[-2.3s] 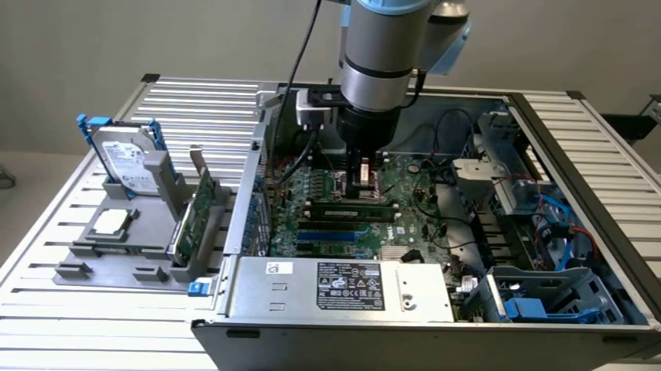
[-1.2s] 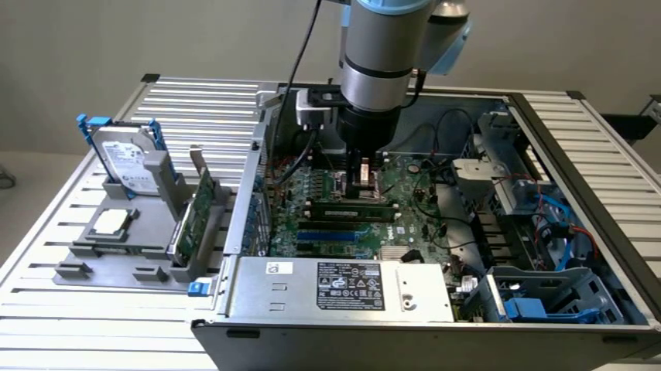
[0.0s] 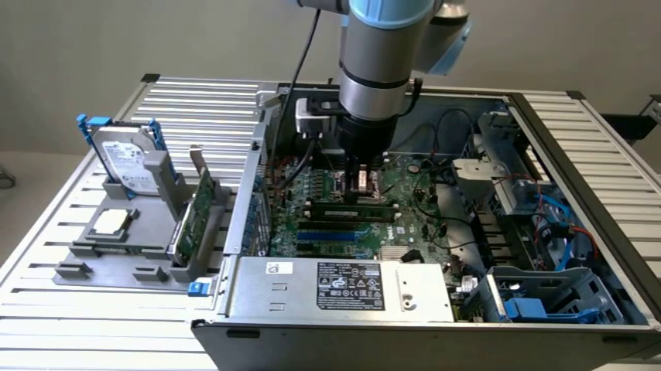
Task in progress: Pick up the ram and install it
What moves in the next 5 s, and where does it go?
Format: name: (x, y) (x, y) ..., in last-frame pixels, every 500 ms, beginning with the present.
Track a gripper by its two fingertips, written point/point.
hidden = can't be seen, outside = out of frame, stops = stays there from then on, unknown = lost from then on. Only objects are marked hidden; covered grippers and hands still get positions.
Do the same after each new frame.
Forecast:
gripper: (350, 200)/(350, 200) (348, 202)/(348, 202) (347, 203)/(347, 203) (347, 205)/(347, 205) (347, 206)/(347, 206) (348, 199)/(348, 199) (356, 196)/(356, 196) (366, 197)/(366, 197) stops

